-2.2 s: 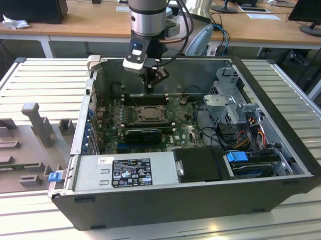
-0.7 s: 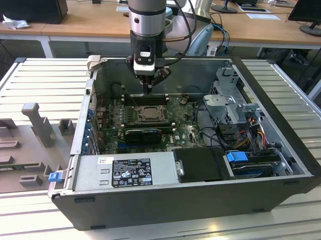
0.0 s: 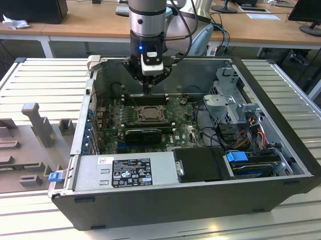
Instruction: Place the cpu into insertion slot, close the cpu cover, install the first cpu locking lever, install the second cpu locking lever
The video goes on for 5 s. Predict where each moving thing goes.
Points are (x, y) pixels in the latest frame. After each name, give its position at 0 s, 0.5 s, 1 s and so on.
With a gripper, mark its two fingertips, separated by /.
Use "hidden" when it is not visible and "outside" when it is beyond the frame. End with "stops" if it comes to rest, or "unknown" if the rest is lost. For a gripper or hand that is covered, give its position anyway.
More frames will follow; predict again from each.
gripper: (147, 93)/(146, 93) (146, 93)/(146, 93) (146, 93)/(146, 93) (146, 93)/(146, 93) (146, 93)/(145, 93) (145, 93)/(145, 93) (144, 93)/(144, 93) (137, 94)/(136, 94) (132, 97)/(132, 97) (130, 98)/(129, 98) (125, 99)/(125, 99)

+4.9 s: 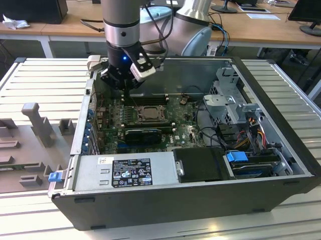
thin metal CPU locking lever: (132, 100) (133, 99) (134, 99) (137, 98) (145, 100) (148, 101) stops
gripper: (126, 99)/(126, 99) (124, 97)/(124, 97) (126, 95)/(125, 95) (133, 95)/(133, 95) (141, 94)/(141, 94) (143, 96)/(143, 96) (144, 98)/(144, 98) (147, 99)/(147, 99) (149, 99)/(149, 99) (151, 99)/(151, 99) (153, 100)/(153, 100)

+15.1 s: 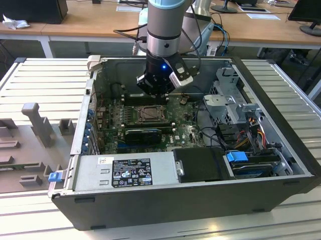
gripper: (157, 104)/(157, 104) (158, 109)/(158, 109) (159, 108)/(158, 108) (159, 110)/(159, 110) (159, 112)/(159, 112) (159, 111)/(159, 111) (160, 116)/(159, 116) (156, 116)/(156, 116) (150, 117)/(150, 117) (146, 120)/(146, 120) (143, 121)/(143, 121)

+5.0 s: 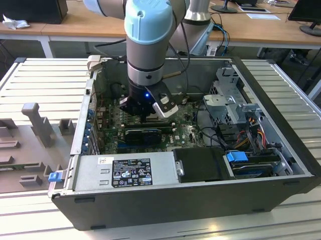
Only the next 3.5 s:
gripper: (143, 121)/(143, 121) (140, 122)/(140, 122) (139, 122)/(139, 122) (138, 123)/(138, 123) (137, 123)/(137, 123) (137, 123)/(136, 123) (137, 120)/(136, 120) (137, 116)/(136, 116)

